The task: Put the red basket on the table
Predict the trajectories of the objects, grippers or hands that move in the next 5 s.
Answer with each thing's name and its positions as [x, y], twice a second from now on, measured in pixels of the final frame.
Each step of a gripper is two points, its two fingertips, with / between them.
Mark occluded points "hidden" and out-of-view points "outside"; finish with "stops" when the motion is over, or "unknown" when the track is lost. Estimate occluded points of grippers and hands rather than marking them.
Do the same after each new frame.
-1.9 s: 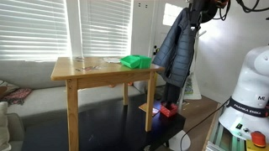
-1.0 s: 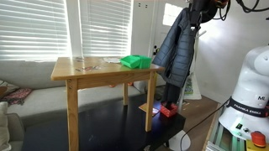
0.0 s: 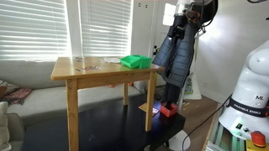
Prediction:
gripper: [177, 46]/[170, 45] [171, 56]/[163, 56] [173, 70]/[165, 71] [176, 80]/[168, 81] [175, 80]/[167, 81] [173, 89]/[165, 91] [169, 99]/[163, 101] [168, 102]/[162, 103] [168, 104]/[162, 105] [167, 108]/[160, 109] [165, 108]/[159, 110]

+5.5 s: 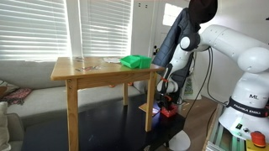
red woven basket: [169, 110] [169, 112] [171, 113] [175, 112] [180, 108] [185, 104] [181, 101] [178, 99] [177, 98] [177, 94] [175, 87]
gripper: [164, 110]/[161, 111] [163, 111]/[163, 111] [166, 112]/[166, 112] [171, 111]/[170, 111] [176, 108]/[176, 108] [183, 104]/[183, 104] [178, 101]/[177, 101] [175, 98]/[175, 98] [175, 97]/[175, 97] [174, 95]/[174, 95] [175, 86]/[175, 86]

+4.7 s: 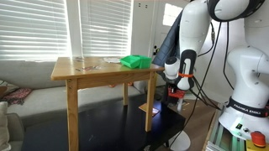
red woven basket: [176, 93] [175, 85] [173, 79] [170, 74] [170, 74] [169, 66] [166, 54] [160, 47] [154, 44] [153, 44] [150, 45]
gripper: [174, 92]/[174, 92] [174, 84]/[174, 84] [171, 78]/[171, 79] [169, 73]/[169, 73] [169, 73]/[169, 73] [167, 67]/[167, 67] [167, 55]/[167, 56] [164, 49]/[164, 50] [160, 47]/[160, 47] [160, 47]/[160, 47] [156, 50]/[156, 50]

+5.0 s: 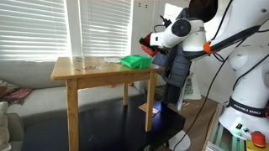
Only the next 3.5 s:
red woven basket: [150, 45] [145, 47] [141, 49] [137, 49] [133, 50] [134, 53] stops
green plastic bin: [136, 62] [136, 62] [134, 62] [132, 62] [130, 63] stops
gripper: [156, 50]/[156, 50] [153, 54]/[153, 54] [150, 56]/[150, 56] [146, 56]/[146, 56] [140, 56]/[141, 56] [136, 53]/[143, 57] [137, 50]/[148, 57] [141, 45]/[151, 54]

